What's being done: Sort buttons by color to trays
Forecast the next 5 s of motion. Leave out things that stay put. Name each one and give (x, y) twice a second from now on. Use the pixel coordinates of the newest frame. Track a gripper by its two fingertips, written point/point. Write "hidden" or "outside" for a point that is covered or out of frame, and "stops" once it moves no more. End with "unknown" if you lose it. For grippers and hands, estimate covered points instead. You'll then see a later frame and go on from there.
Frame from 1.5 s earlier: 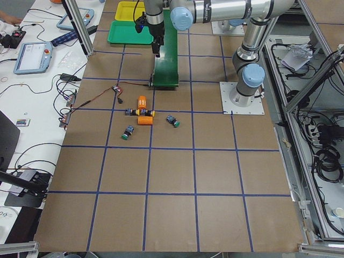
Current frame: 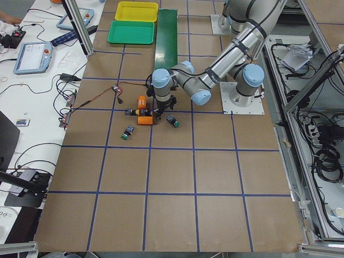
green push button: (173, 121) (173, 121) (173, 121) (173, 121) (168, 103) (163, 85) (161, 75) (161, 72) (162, 70) (164, 69) (165, 69)
robot's left gripper: (160, 118)/(171, 109) (163, 125)/(174, 115) (166, 124)/(176, 114) (168, 123)/(175, 116) (168, 118)/(172, 114) (158, 92)/(161, 86) (161, 71)/(162, 66) (162, 70)/(162, 66) (161, 72)/(161, 67) (162, 71)/(162, 67) (165, 73)/(165, 66)

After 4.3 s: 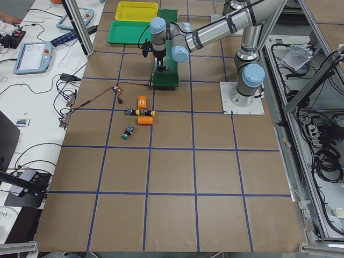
green push button: (163, 68) (165, 69) (166, 69) hidden hidden hidden hidden hidden (167, 58) hidden hidden
orange cylinder with white print: (142, 102) (142, 102) (142, 102) (142, 102) (142, 102) (142, 102) (142, 102) (141, 102) (142, 99) (147, 89) (152, 79)
robot's left gripper: (161, 71)/(161, 66) (164, 72)/(164, 68) (163, 72)/(163, 61) (147, 76)/(152, 64) (139, 86)/(149, 78) (136, 98)/(149, 93) (136, 101)/(150, 99) (137, 103)/(150, 100) (137, 102)/(145, 100) (139, 96)/(146, 92) (146, 82)/(153, 78)

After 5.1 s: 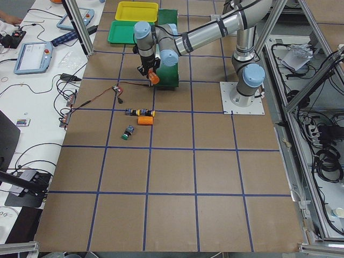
orange cylinder with white print: (153, 77) (160, 71) (166, 66) (166, 68) (166, 66) (166, 64) (166, 62) (166, 59) (166, 58) (166, 56) (166, 54)
robot's left gripper: (148, 78)/(155, 74) (161, 67)/(168, 65) (163, 65)/(170, 65) (162, 68)/(170, 67) (155, 63)/(167, 60) (148, 78)/(158, 69) (144, 97)/(149, 86) (146, 117)/(148, 104) (144, 124)/(145, 111) (144, 127)/(146, 114) (145, 127)/(146, 119)

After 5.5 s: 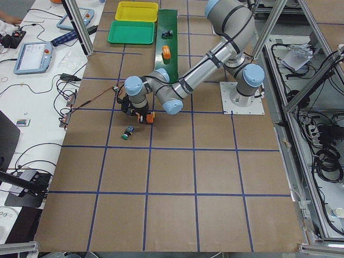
green push button: (167, 33) (167, 31) hidden hidden hidden hidden hidden hidden hidden hidden (141, 29)
orange cylinder with white print: (166, 52) hidden hidden hidden hidden hidden hidden hidden hidden hidden (167, 33)
plain orange cylinder: (145, 118) (150, 95) (154, 79) (157, 68) (161, 58) (164, 61) (166, 63) (166, 61) hidden hidden hidden
robot's left gripper: (146, 123)/(147, 116) (149, 99)/(150, 92) (155, 76)/(159, 70) (157, 63)/(163, 59) (157, 60)/(165, 59) (161, 60)/(168, 60) (164, 63)/(171, 63) (159, 59)/(172, 60) (152, 65)/(166, 65) (144, 81)/(157, 76) (138, 97)/(147, 88)
robot's right gripper: outside outside outside (169, 11)/(170, 4) (169, 21)/(169, 14) (166, 24)/(166, 17) (166, 25)/(167, 18) (166, 24)/(167, 20) (158, 19)/(159, 16) (141, 20)/(142, 17) (139, 23)/(141, 18)

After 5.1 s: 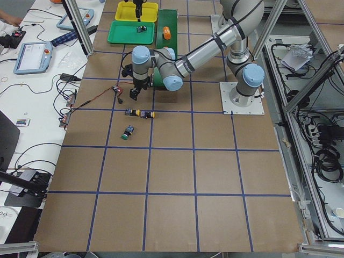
plain orange cylinder: hidden (166, 51) (166, 49) (166, 48) (166, 46) hidden hidden hidden hidden (167, 37) (167, 36)
yellow push button: (147, 114) (147, 114) (147, 114) (147, 113) (147, 113) (152, 99) (158, 83) (163, 67) (166, 61) (163, 62) (163, 62)
robot's left gripper: (136, 99)/(145, 90) (134, 109)/(140, 98) (139, 118)/(143, 106) (145, 119)/(147, 107) (147, 118)/(149, 109) (148, 114)/(149, 108) (152, 96)/(154, 91) (163, 68)/(167, 64) (163, 62)/(167, 59) (159, 61)/(164, 60) (159, 60)/(165, 60)
robot's right gripper: (140, 21)/(141, 16) (146, 7)/(147, 1) outside outside stops

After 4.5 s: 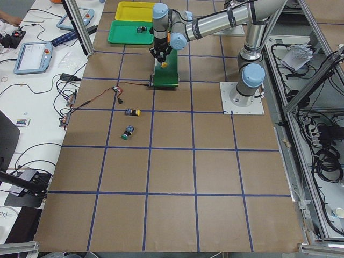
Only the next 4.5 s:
plain orange cylinder: (167, 37) (167, 35) (167, 34) (167, 32) (167, 30) (167, 28) (167, 27) (167, 25) (167, 24) (167, 22)
yellow push button: (163, 62) (163, 62) (164, 61) (164, 61) (164, 59) (164, 57) (164, 56) (164, 54) (164, 52) hidden
yellow push button: (132, 112) (132, 112) (132, 112) (132, 112) (132, 112) (132, 112) (132, 112) (131, 110) (130, 109) (141, 89)
robot's left gripper: (159, 61)/(164, 60) (160, 60)/(165, 60) (160, 60)/(169, 61) (151, 61)/(165, 62) (126, 71)/(140, 67) (121, 96)/(130, 86) (127, 114)/(132, 102) (132, 118)/(135, 106) (131, 114)/(133, 109) (139, 93)/(141, 88)

